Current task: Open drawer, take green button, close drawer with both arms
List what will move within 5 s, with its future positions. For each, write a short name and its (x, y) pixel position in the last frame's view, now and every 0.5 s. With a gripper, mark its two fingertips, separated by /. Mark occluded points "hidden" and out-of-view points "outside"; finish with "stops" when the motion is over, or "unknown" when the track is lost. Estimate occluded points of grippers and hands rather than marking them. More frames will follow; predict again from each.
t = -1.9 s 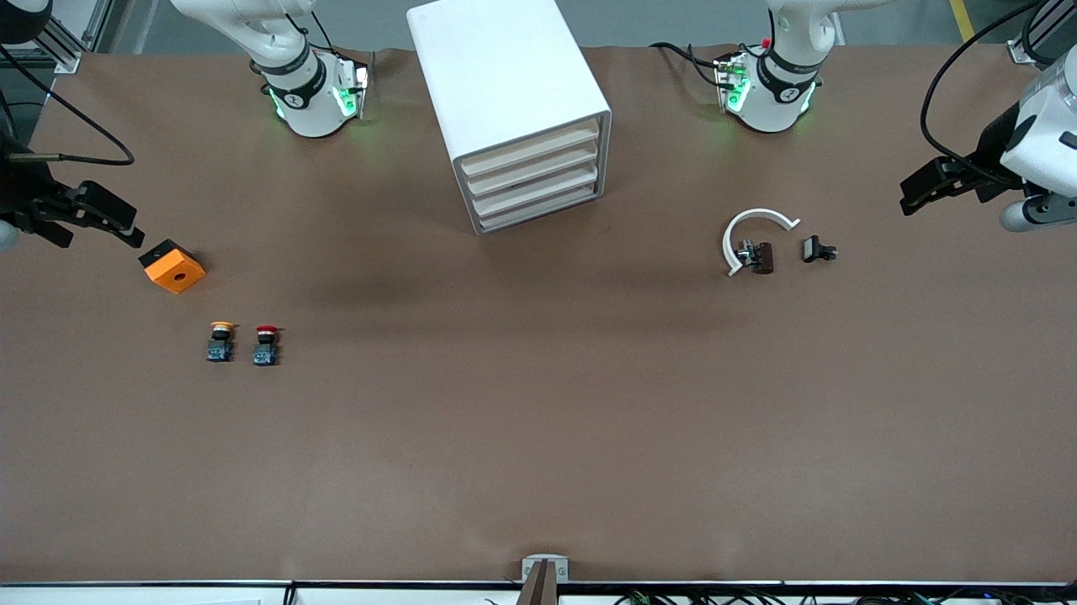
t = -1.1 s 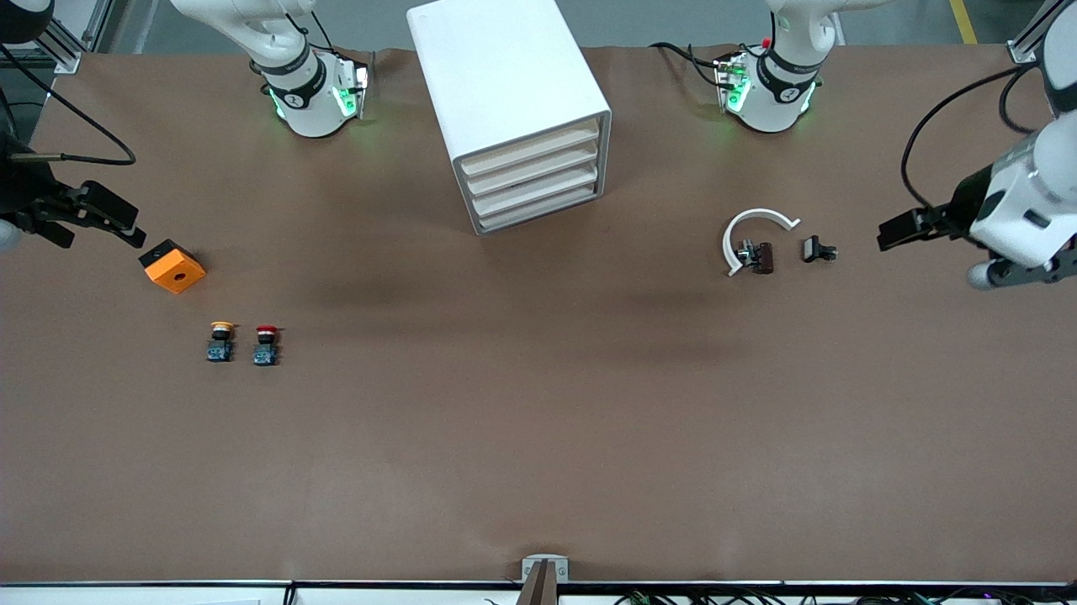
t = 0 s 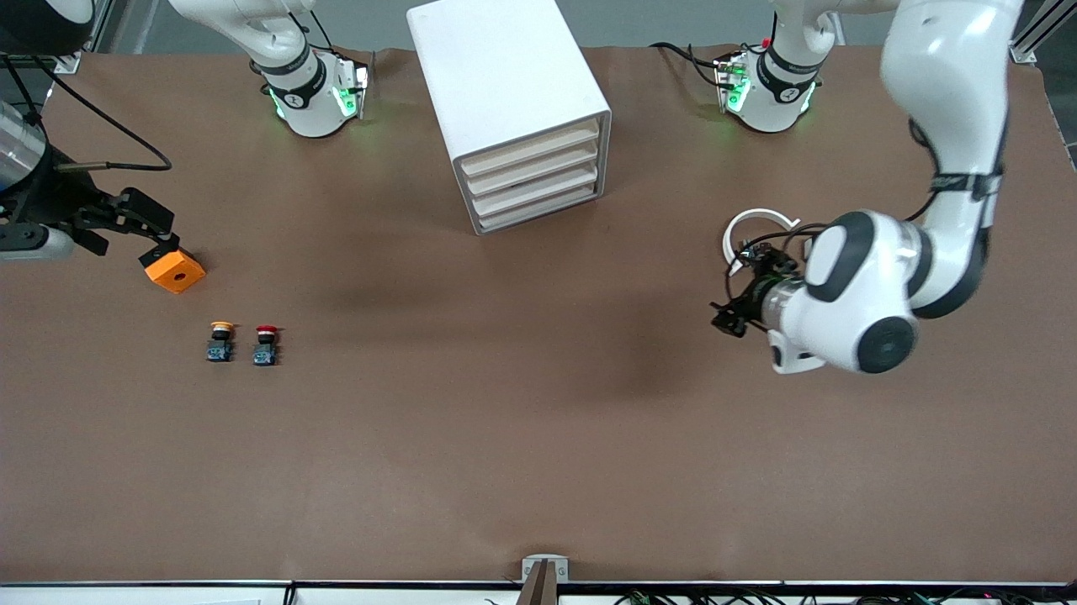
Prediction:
white drawer: (520, 160) (520, 160) (520, 160) (520, 160) (520, 160) (520, 160) (527, 174) (540, 198) (547, 214) stops
robot's left gripper: (713, 303)/(743, 262) (635, 282)/(649, 241) (576, 257)/(583, 220) (545, 230)/(543, 198) (541, 208)/(538, 184) (539, 191)/(538, 186) (543, 200)/(542, 195) (565, 246)/(565, 241) (572, 260)/(571, 254) (591, 296)/(589, 270) (641, 347)/(642, 304)
robot's right gripper: (109, 249)/(175, 246) (139, 254)/(203, 253) (221, 233)/(280, 246) (284, 212)/(337, 237) (340, 184)/(391, 213) (395, 171)/(434, 211) (449, 193)/(481, 233) (477, 213)/(509, 250) (507, 223)/(540, 256) (519, 227)/(552, 257) (523, 232)/(555, 261)

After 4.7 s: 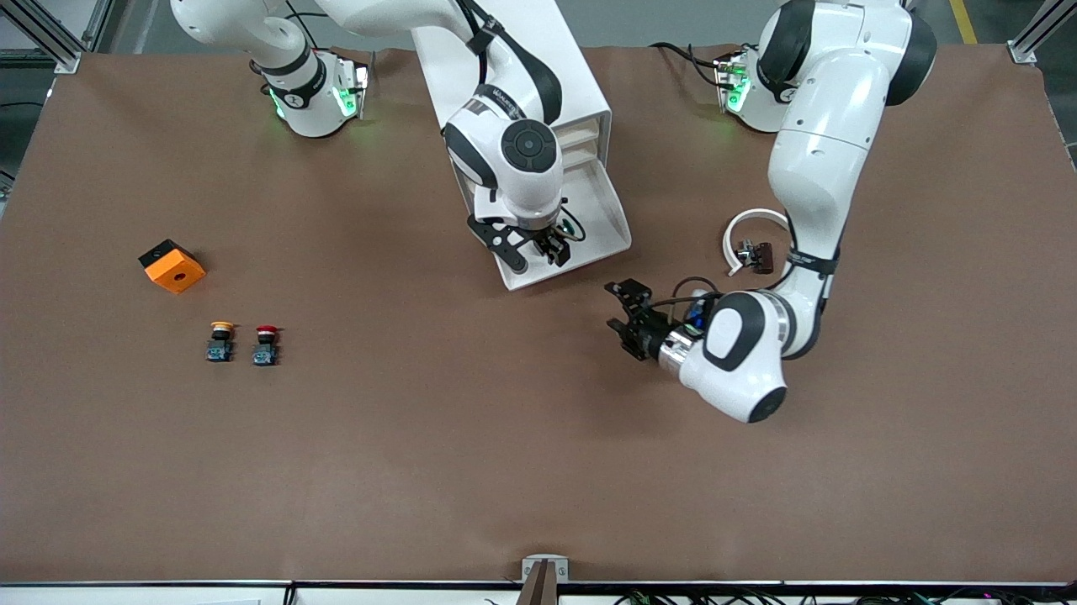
white drawer: (549, 217) (549, 217) (549, 217) (549, 217) (549, 217) (549, 217) (544, 208) (534, 187) (523, 166) stops
green button: (557, 234) (557, 234) (558, 234) (561, 236) (528, 244) (416, 270) (334, 299) (322, 318) (310, 338) stops
robot's left gripper: (608, 318)/(606, 286) (646, 351)/(650, 305) (689, 367)/(691, 316) (702, 355)/(718, 303) (647, 337)/(681, 299) (587, 314)/(626, 289) (554, 281)/(593, 265) (530, 239)/(571, 228) (518, 210)/(559, 202) (519, 217)/(559, 208) (588, 303)/(631, 287)
robot's right gripper: (518, 229)/(551, 260) (525, 232)/(557, 261) (530, 237)/(554, 259) (538, 240)/(552, 253) (515, 232)/(532, 246) (380, 272)/(404, 278) (298, 328)/(321, 328) (293, 350)/(314, 349) (290, 361)/(310, 358) (294, 362)/(314, 360) (237, 347)/(289, 340)

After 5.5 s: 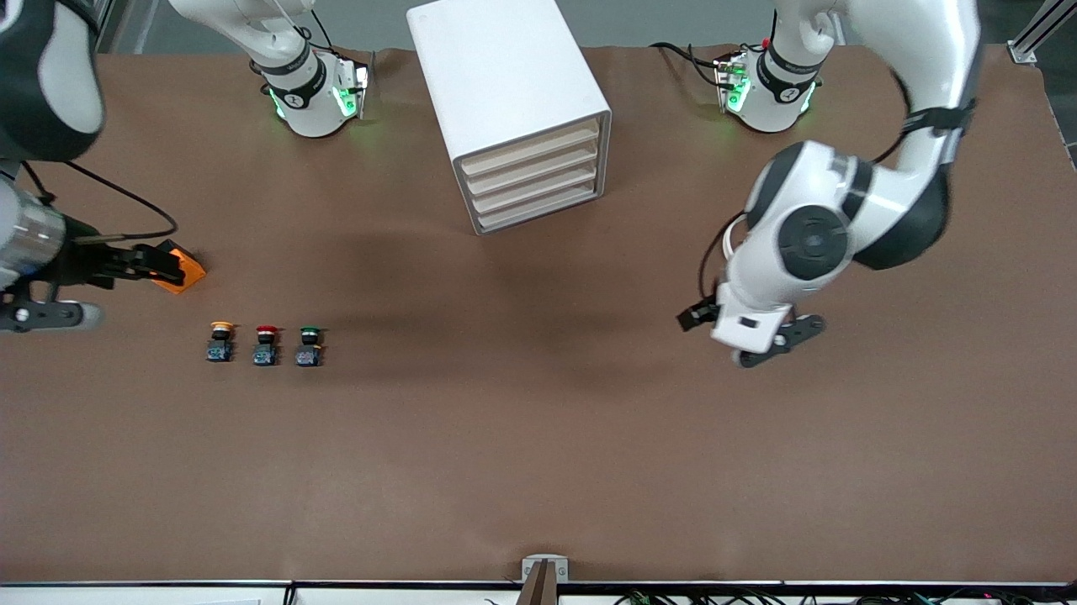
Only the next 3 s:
robot's left gripper: (693, 320)/(741, 296) (782, 321)/(837, 301) (879, 264)/(946, 251) (927, 200)/(1002, 193) (904, 161)/(977, 156) (900, 163)/(971, 158) (896, 181)/(966, 177)
robot's right gripper: (111, 281)/(176, 278) (48, 263)/(115, 255) (20, 251)/(92, 243) (41, 251)/(113, 246) stops

